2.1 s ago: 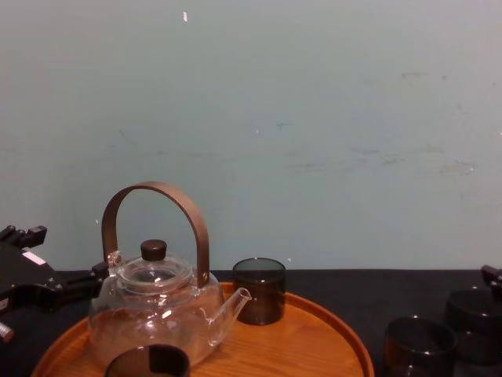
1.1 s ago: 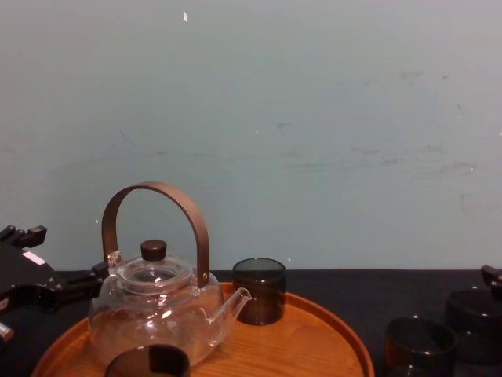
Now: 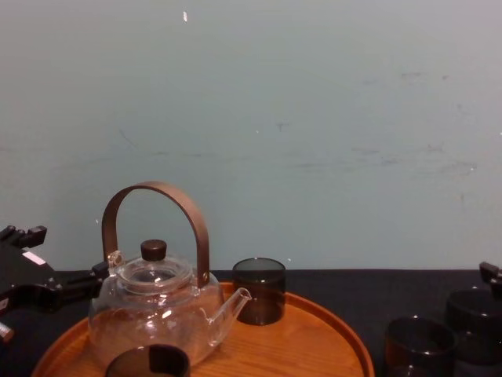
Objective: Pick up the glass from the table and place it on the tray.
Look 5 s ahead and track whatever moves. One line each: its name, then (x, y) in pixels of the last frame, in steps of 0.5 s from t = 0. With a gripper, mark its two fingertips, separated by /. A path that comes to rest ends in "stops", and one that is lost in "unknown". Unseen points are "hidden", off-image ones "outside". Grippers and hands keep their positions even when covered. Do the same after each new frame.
right gripper: (482, 269)/(500, 229) (463, 281)/(500, 238) (431, 320)/(486, 273) (428, 357)/(482, 315) (438, 368)/(490, 326) (431, 357)/(484, 320) (419, 358)/(470, 323) (407, 359)/(456, 326) (398, 360)/(447, 328) (395, 360)/(443, 329) (392, 361)/(440, 331)

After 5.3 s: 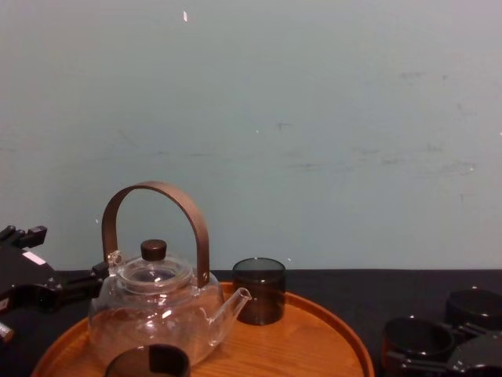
smoked glass cup: (417, 357) (417, 353) (417, 349) (405, 327) (352, 333) (299, 340) (275, 358) (264, 370) (259, 374) stops
right gripper: (390, 361)/(438, 331) (390, 355)/(436, 327) (391, 350)/(435, 323) (377, 326)/(421, 297) (324, 336)/(370, 302) (270, 349)/(317, 311) (244, 369)/(293, 331) (232, 375)/(283, 348) (227, 375)/(277, 358) (223, 375)/(274, 364) (222, 375)/(276, 373)

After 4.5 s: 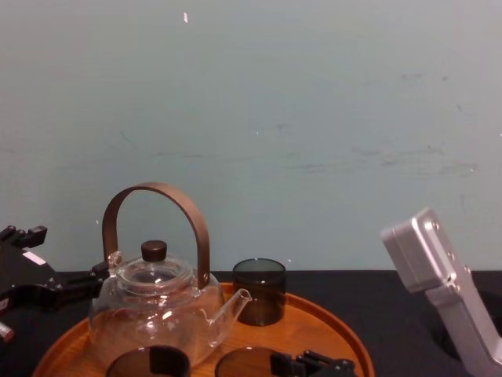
right gripper: (223, 375)/(274, 364) (222, 375)/(276, 373) (231, 375)/(288, 356) (253, 371)/(308, 327) (281, 356)/(332, 306) (365, 350)/(411, 305) (424, 375)/(468, 342) outside outside outside outside

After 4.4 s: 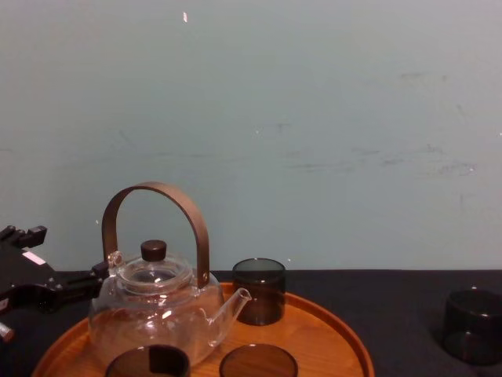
smoked glass cup: (476, 327) (476, 327) (476, 327) (476, 326) (476, 323) (476, 323) (474, 319) (472, 311) (435, 293) (387, 290) (347, 288)
right gripper: outside outside (478, 322)/(500, 289) (465, 320)/(500, 288) (454, 319)/(500, 290) (451, 318)/(495, 297) (449, 313)/(490, 298) (449, 304)/(488, 290) (411, 289)/(450, 270) (360, 289)/(399, 264) (323, 286)/(361, 261)

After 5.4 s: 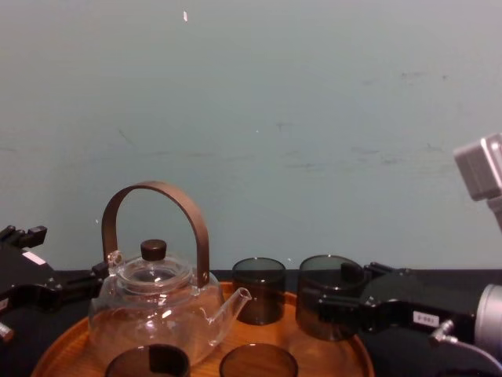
smoked glass cup: (330, 298) (327, 306) (324, 315) (320, 324) (318, 332) stops
right gripper: (306, 298)/(344, 271) (302, 306)/(340, 280) (299, 315)/(336, 289) (296, 320)/(335, 292) (298, 314)/(339, 283) (307, 287)/(350, 256) (364, 278)/(404, 247) (420, 270)/(459, 237) (465, 264)/(500, 230) (462, 270)/(500, 235) (460, 276)/(500, 240)

